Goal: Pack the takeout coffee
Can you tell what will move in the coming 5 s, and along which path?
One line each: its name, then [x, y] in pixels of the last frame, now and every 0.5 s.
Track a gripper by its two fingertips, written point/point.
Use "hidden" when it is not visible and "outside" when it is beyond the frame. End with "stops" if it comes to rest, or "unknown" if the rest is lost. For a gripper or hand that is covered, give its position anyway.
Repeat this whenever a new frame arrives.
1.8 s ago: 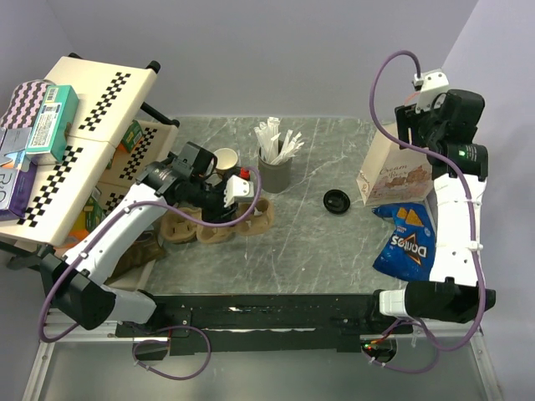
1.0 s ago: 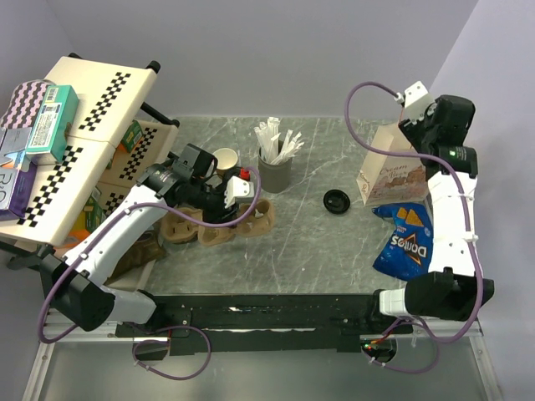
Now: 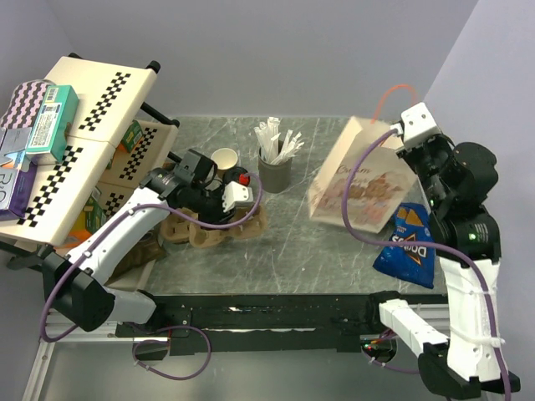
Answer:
paper bag with orange handles: [362, 175] [322, 231] [320, 225] [313, 222] [307, 223] [307, 223] [307, 224] [306, 226] [297, 222] [307, 211] [312, 203]
brown pulp cup carrier: [228, 225] [206, 223] [206, 224] [206, 225] [207, 225] [209, 226] [210, 227] [210, 227] [211, 226] [212, 215] [236, 186]
robot's left gripper: [227, 220]/[228, 228] [207, 216]/[209, 223] [206, 217]/[208, 225] [206, 218]/[208, 225] [207, 218]/[209, 226] [209, 219]/[211, 227] [209, 222]/[211, 230] [209, 222]/[211, 230] [209, 221]/[211, 228] [212, 211]/[214, 219] [229, 186]/[230, 196]
robot's right gripper: [418, 129]/[418, 129] [368, 172]/[368, 172] [359, 173]/[359, 173] [353, 167]/[354, 166] [332, 197]/[348, 170] [317, 165]/[326, 140] [307, 183]/[308, 157] [308, 189]/[305, 170] [306, 187]/[306, 187] [330, 187]/[330, 187] [335, 184]/[335, 184]

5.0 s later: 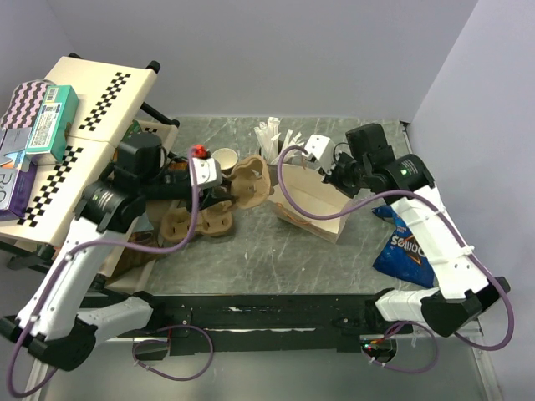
paper bag with orange handles: [312, 203] [314, 201] [311, 201] [306, 202] [302, 203] [302, 203] [304, 205] [303, 208] [298, 212] stops
brown pulp cup carrier: [237, 185] [248, 191] [260, 195] [278, 196] [290, 198] [295, 199] [296, 201] [294, 204] [290, 201] [289, 198] [284, 197]
robot's left gripper: [231, 185]/[233, 196] [244, 188]/[245, 199] [253, 192]/[254, 204] [271, 190]/[271, 202] [286, 193]/[285, 205] [296, 192]/[294, 204] [294, 200]/[292, 211] [289, 199]/[288, 210] [282, 198]/[282, 209] [278, 194]/[278, 205] [273, 195]/[273, 205]
robot's right gripper: [335, 183]/[335, 183] [337, 184]/[337, 184] [330, 184]/[330, 184] [327, 185]/[327, 185] [322, 184]/[322, 184] stops

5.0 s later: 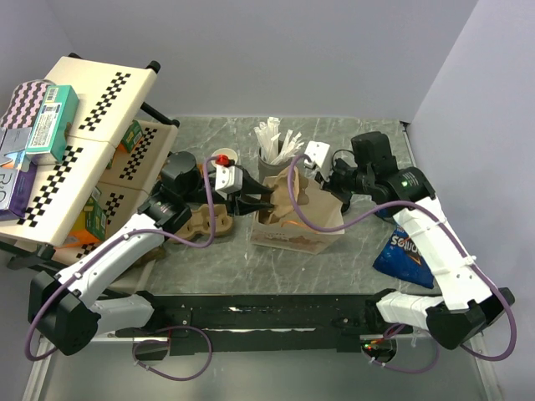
paper bag with orange handles: [296, 213] [296, 212] [295, 210] [296, 214] [297, 215] [298, 218] [297, 222] [294, 227] [293, 228] [295, 226] [295, 224]
brown pulp cup carrier: [284, 197] [290, 203] [295, 209] [297, 214] [298, 216] [298, 218] [298, 220] stops
robot's left gripper: [273, 195]/[273, 205] [284, 202]/[283, 212] [295, 207]/[293, 216] [293, 211]/[290, 219] [289, 212]/[286, 221] [294, 215]/[292, 223] [293, 219]/[290, 227] [292, 223]/[289, 230] [294, 223]/[291, 230] [296, 222]/[293, 230] [298, 221]/[295, 228]
robot's right gripper: [322, 187]/[322, 186] [319, 186]/[319, 186] [321, 184]/[321, 184] [322, 193]/[322, 193] [326, 196]/[326, 196] [322, 199]/[322, 199] [319, 202]/[319, 202] [314, 210]/[314, 210] stops

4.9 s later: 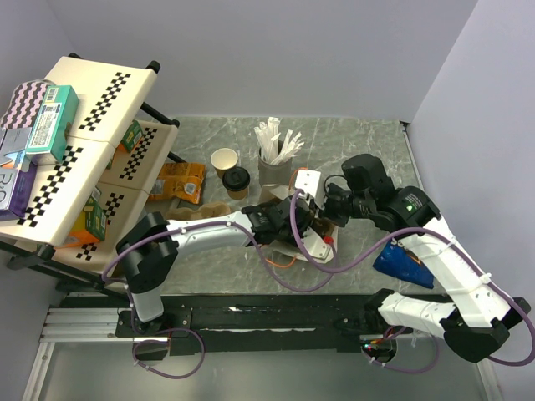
paper bag with orange handles: [296, 224] [293, 225] [288, 226] [280, 227] [284, 226] [294, 215] [292, 223] [290, 231] [287, 234] [289, 231] [297, 216]
brown pulp cup carrier: [295, 223] [293, 224] [290, 224] [283, 226] [285, 224] [295, 216] [294, 220] [292, 225] [287, 225] [289, 224] [297, 213]
robot's left gripper: [297, 221]/[294, 229] [300, 213]/[292, 237] [296, 215]/[289, 245] [295, 217]/[289, 248] [301, 192]/[299, 228] [265, 173]/[274, 210] [254, 203]/[255, 241] [269, 236]/[255, 267] [263, 272]/[242, 295] [263, 261]/[248, 282] [272, 204]/[265, 240]
robot's right gripper: [314, 211]/[314, 211] [313, 212]/[313, 212] [308, 205]/[308, 205] [309, 206]/[309, 206] [315, 201]/[315, 201] [317, 189]/[317, 189] [315, 208]/[315, 208] [313, 208]/[313, 208] [308, 211]/[308, 211] [307, 215]/[307, 215] [326, 202]/[326, 202]

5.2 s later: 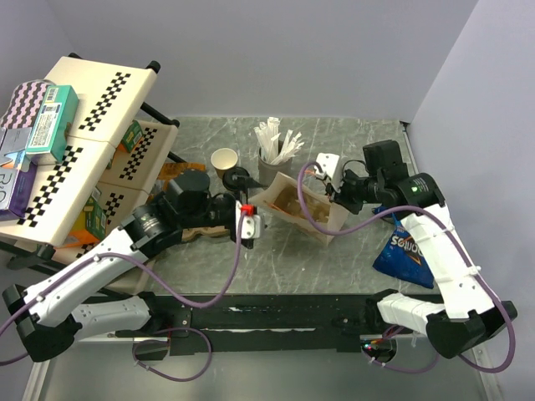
paper bag with orange handles: [301, 207] [308, 200] [315, 192] stops
robot's left gripper: [267, 187]/[267, 225] [235, 142]/[253, 174] [235, 153]/[253, 176] [233, 155]/[251, 174] [232, 161]/[246, 180] [231, 166]/[244, 186] [229, 167]/[241, 187] [230, 170]/[243, 188] stops
robot's right gripper: [330, 200]/[330, 200] [330, 199]/[335, 188] [333, 187]/[347, 167] [336, 171]/[354, 153] [338, 163]/[356, 145] [339, 163]/[358, 145] [340, 163]/[358, 145] stops

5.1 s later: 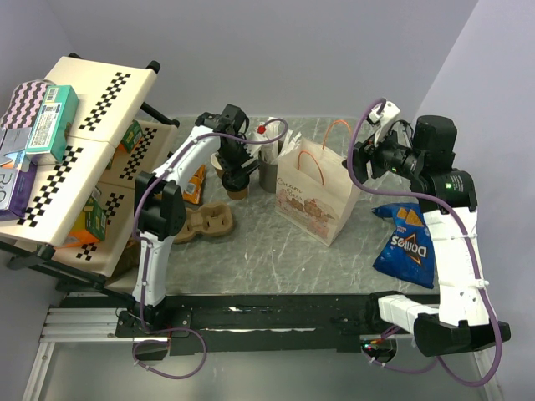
paper bag with orange handles: [318, 192] [318, 192] [318, 192] [318, 192] [318, 192] [316, 193] [308, 197] [302, 205] [296, 213] [294, 213] [291, 216]
coffee cup with black lid: [236, 184] [236, 187] [242, 179] [246, 166] [251, 150] [258, 141] [267, 148] [270, 170] [274, 192] [290, 211] [286, 219]
robot's left gripper: [232, 171]/[241, 187] [231, 173]/[241, 187] [234, 166]/[244, 180] [234, 155]/[244, 173] [231, 137]/[241, 160] [241, 127]/[250, 151] [251, 139]/[258, 166] [237, 163]/[243, 194] [257, 179]/[256, 209] [280, 194]/[273, 222] [290, 204]/[283, 230]
robot's right gripper: [343, 162]/[362, 146] [344, 162]/[362, 146] [339, 158]/[358, 142] [340, 155]/[358, 139] [338, 165]/[351, 152] [334, 164]/[337, 161] [310, 175]/[310, 175] [308, 182]/[308, 182] [308, 182]/[308, 182] [304, 181]/[304, 181] [299, 184]/[299, 184]

